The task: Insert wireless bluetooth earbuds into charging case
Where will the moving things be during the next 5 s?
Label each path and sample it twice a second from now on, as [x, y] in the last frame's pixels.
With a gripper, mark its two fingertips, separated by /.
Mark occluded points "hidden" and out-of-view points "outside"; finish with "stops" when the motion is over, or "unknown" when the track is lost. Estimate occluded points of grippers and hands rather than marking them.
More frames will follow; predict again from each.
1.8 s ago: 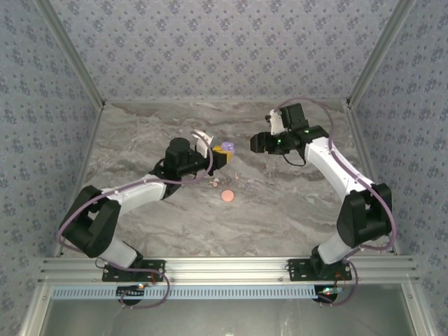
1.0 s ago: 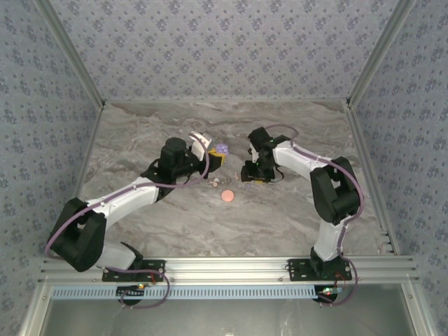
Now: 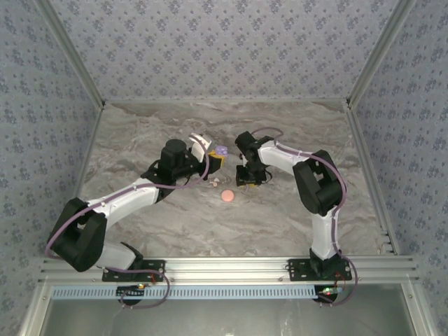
purple earbud: [248, 187] [248, 187] [250, 186] [258, 183] stops
robot's right gripper: [241, 186]/[249, 186] [240, 186]/[246, 185] [243, 186]/[247, 185] [254, 182]/[258, 181] [251, 181]/[260, 180] [252, 181]/[258, 181] [250, 182]/[254, 181] [252, 185]/[259, 181] [251, 178]/[261, 177] [253, 181]/[261, 182] [253, 180]/[261, 182]

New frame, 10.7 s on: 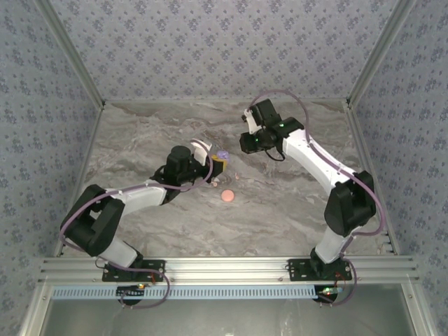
purple charging case: [223, 157] [228, 151] [229, 148] [229, 147] hidden hidden hidden hidden hidden hidden [225, 146]
robot's left gripper: [222, 159]/[225, 161] [228, 152]/[230, 154] [230, 148]/[232, 150] [230, 146]/[232, 148] [230, 146]/[233, 147] [230, 145]/[232, 147] stops
robot's right gripper: [244, 145]/[248, 144] [230, 138]/[235, 137] [226, 139]/[230, 138] [226, 139]/[230, 138] [227, 140]/[231, 138] [226, 139]/[230, 138] [227, 141]/[231, 139] [228, 142]/[234, 140] [227, 143]/[234, 141] [226, 142]/[234, 139] [239, 138]/[248, 136]

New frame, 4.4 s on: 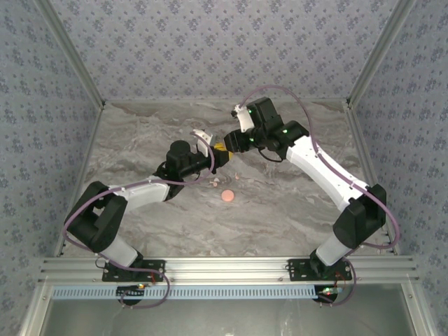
purple charging case: hidden hidden [223, 148] [220, 150] [220, 150] [220, 150] [220, 150] [221, 152] [224, 155] [229, 156] [232, 154]
purple earbud: hidden [263, 180] [282, 192] [282, 192] [282, 192] [282, 192] [283, 192] [283, 192] hidden hidden hidden
robot's left gripper: [229, 146]/[231, 148] [228, 147]/[231, 149] [220, 150]/[223, 152] [218, 153]/[221, 155] [218, 153]/[221, 155] [218, 153]/[221, 155] [218, 153]/[221, 155] [218, 153]/[221, 155] [221, 155]/[224, 157] [229, 158]/[231, 160] [231, 155]/[234, 157]
robot's right gripper: [227, 142]/[235, 139] [230, 140]/[239, 138] [277, 158]/[287, 160] [277, 185]/[287, 187] [278, 189]/[287, 190] [278, 190]/[287, 191] [279, 191]/[286, 192] [281, 192]/[286, 192] [276, 188]/[281, 188] [262, 169]/[267, 170] [246, 143]/[251, 143]

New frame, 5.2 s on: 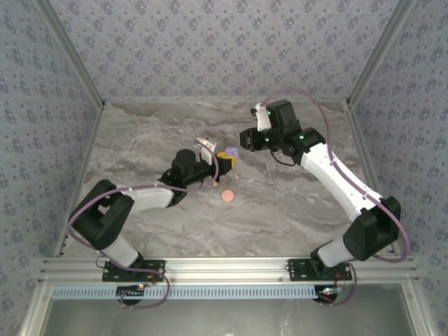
purple charging case: [232, 153] [231, 149] [231, 144] [230, 143] [234, 155] [241, 171] [247, 185] [237, 177] [228, 169] [218, 163] [215, 163]
robot's left gripper: [231, 155]/[234, 157] [234, 147]/[237, 149] [234, 142]/[236, 144] [233, 141]/[236, 143] [234, 155]/[236, 157] [242, 179]/[244, 181] [248, 191]/[251, 192] [243, 193]/[246, 194] [228, 171]/[230, 173] [215, 166]/[218, 168] [213, 165]/[216, 167]
robot's right gripper: [241, 139]/[246, 138] [232, 135]/[237, 134] [230, 132]/[235, 131] [230, 132]/[235, 131] [247, 140]/[254, 139] [258, 179]/[265, 179] [259, 189]/[266, 189] [264, 189]/[272, 189] [266, 191]/[274, 193] [259, 195]/[269, 198] [258, 197]/[267, 200]

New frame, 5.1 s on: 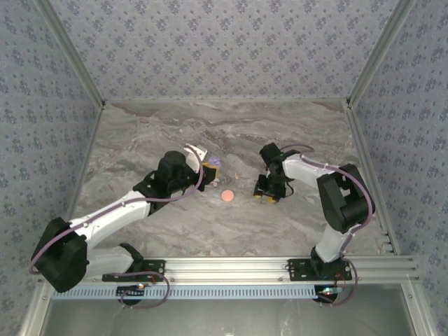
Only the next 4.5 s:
purple charging case: [214, 162] [212, 163] [212, 163] [211, 164] [211, 164] [211, 164] [211, 165] [218, 167] [232, 173] [237, 177]
robot's left gripper: [212, 165]/[216, 167] [210, 165]/[213, 168] [210, 166]/[213, 168] [210, 166]/[213, 168] [210, 166]/[213, 168] [210, 166]/[213, 168] [210, 167]/[213, 169] [216, 169]/[219, 171] [231, 175]/[234, 177] [236, 178]/[239, 180]
robot's right gripper: [258, 197]/[267, 200] [250, 188]/[259, 189] [253, 189]/[261, 188] [254, 193]/[261, 192] [254, 193]/[261, 192] [254, 194]/[261, 193] [256, 194]/[261, 193] [258, 192]/[262, 192] [262, 189]/[266, 189] [260, 172]/[264, 173]

